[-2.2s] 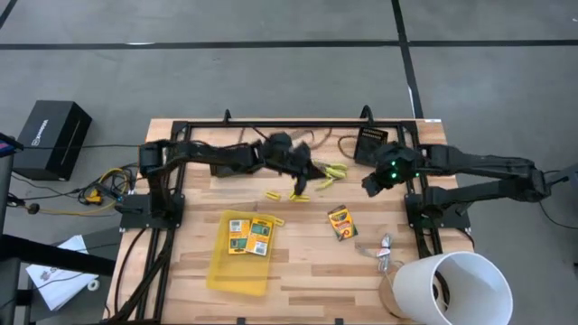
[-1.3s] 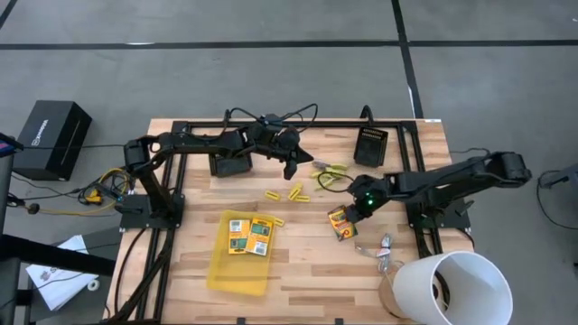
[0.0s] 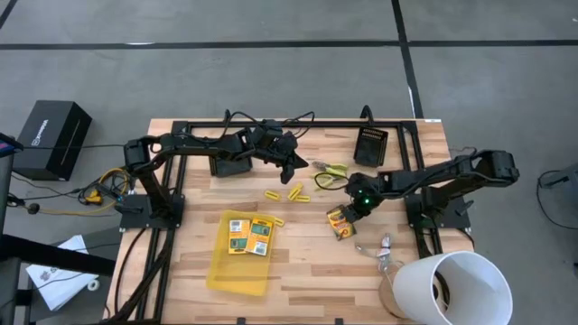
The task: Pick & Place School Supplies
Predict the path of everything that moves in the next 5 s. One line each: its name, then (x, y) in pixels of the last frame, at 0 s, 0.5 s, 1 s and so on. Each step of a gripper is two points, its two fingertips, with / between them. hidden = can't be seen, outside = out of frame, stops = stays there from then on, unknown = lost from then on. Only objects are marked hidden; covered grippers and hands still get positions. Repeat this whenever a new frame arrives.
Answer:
yellow crayon box: (341, 223) (342, 221) (343, 218) (344, 215) (345, 214) (354, 220) (357, 227) (357, 228) (357, 229) (354, 228) (351, 227)
robot's right gripper: (346, 221)/(346, 221) (349, 220)/(349, 220) (351, 214)/(351, 214) (354, 215)/(354, 215) (357, 214)/(357, 214) (363, 213)/(363, 213) (362, 212)/(362, 212) (356, 210)/(356, 210) (354, 218)/(354, 218) (356, 222)/(356, 222) (348, 218)/(348, 218)

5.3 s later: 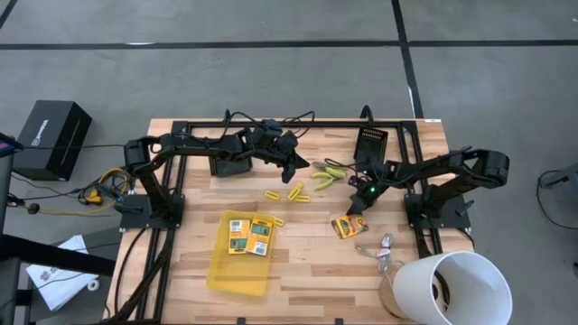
yellow crayon box: (350, 226) (350, 226) (350, 226) (350, 225) (348, 217) (345, 205) stops
robot's left gripper: (309, 165)/(309, 165) (310, 165)/(310, 165) (310, 165)/(310, 165) (310, 165)/(310, 165) (310, 165)/(310, 165) (307, 167)/(307, 167) (307, 167)/(307, 167) (309, 184)/(309, 184) (311, 196)/(310, 202) (317, 200)/(314, 209) (324, 206)/(320, 214)
robot's right gripper: (347, 215)/(347, 215) (349, 216)/(349, 216) (350, 216)/(350, 216) (352, 217)/(352, 217) (348, 209)/(348, 209) (337, 201)/(337, 201) (333, 182)/(333, 182) (327, 171)/(327, 171) (326, 161)/(327, 160) (324, 153)/(325, 152) (324, 155)/(324, 154)

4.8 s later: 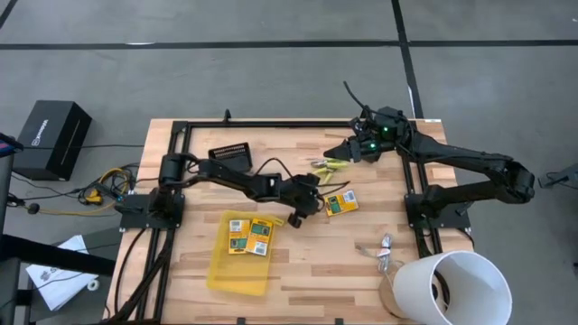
yellow crayon box: (341, 203) (341, 203) (341, 203) (344, 202) (346, 198) (346, 193) (339, 195) (327, 202) (324, 205) stops
robot's left gripper: (324, 202)/(320, 211) (324, 206)/(320, 214) (328, 208)/(324, 216) (338, 206)/(334, 215) (332, 205)/(331, 208) (334, 199)/(334, 199) (339, 200)/(339, 200) (325, 188)/(325, 188) (315, 182)/(315, 182) (318, 207)/(317, 215) (317, 213)/(315, 224)
robot's right gripper: (323, 155)/(324, 154) (324, 156)/(324, 155) (324, 156)/(324, 155) (324, 156)/(324, 154) (324, 156)/(324, 155) (324, 156)/(324, 155) (325, 147)/(324, 145) stops

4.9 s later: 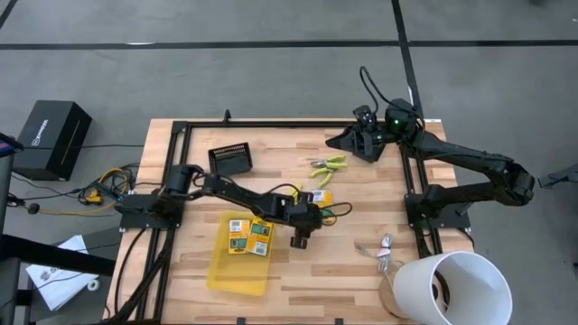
yellow crayon box: (322, 206) (322, 206) (322, 206) (324, 206) (324, 200) (309, 193) (277, 203) (254, 225) (252, 235) (251, 239) (250, 242)
robot's left gripper: (316, 215)/(315, 226) (318, 213)/(318, 223) (319, 212)/(318, 222) (321, 215)/(321, 221) (323, 213)/(323, 213) (318, 195)/(318, 195) (277, 198)/(277, 198) (248, 229)/(248, 229) (240, 248)/(240, 249) (239, 241)/(242, 248) (268, 177)/(272, 182)

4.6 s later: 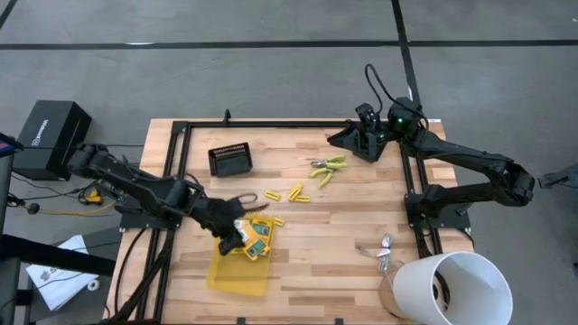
robot's left gripper: (244, 237)/(246, 244) (272, 171)/(276, 175) (281, 170)/(284, 175) (281, 171)/(284, 175) (280, 169)/(284, 173) (280, 170)/(284, 173) stops
robot's right gripper: (329, 143)/(327, 140) (329, 157)/(329, 153) (342, 167)/(345, 163) (339, 167)/(342, 163) (339, 160)/(342, 155) (341, 167)/(344, 162) (338, 178)/(341, 173) (328, 163)/(331, 159) (328, 164)/(330, 162) (328, 168)/(332, 163) (331, 164)/(335, 160)

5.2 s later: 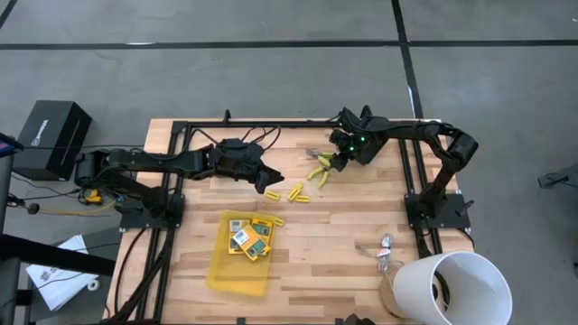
green-handled pliers: (323, 158) (324, 157) (311, 144) (327, 134) (342, 135) (346, 136) (349, 136) (360, 133) (361, 133) (358, 128) (355, 125)
robot's right gripper: (331, 167)/(335, 162) (329, 177)/(333, 173) (320, 155)/(320, 155) (338, 148)/(339, 148) (359, 147)/(359, 147) (366, 148)/(366, 148) (368, 151)/(368, 151) (375, 152)/(375, 152) (368, 152)/(368, 152) (346, 142)/(346, 142) (337, 138)/(337, 138)

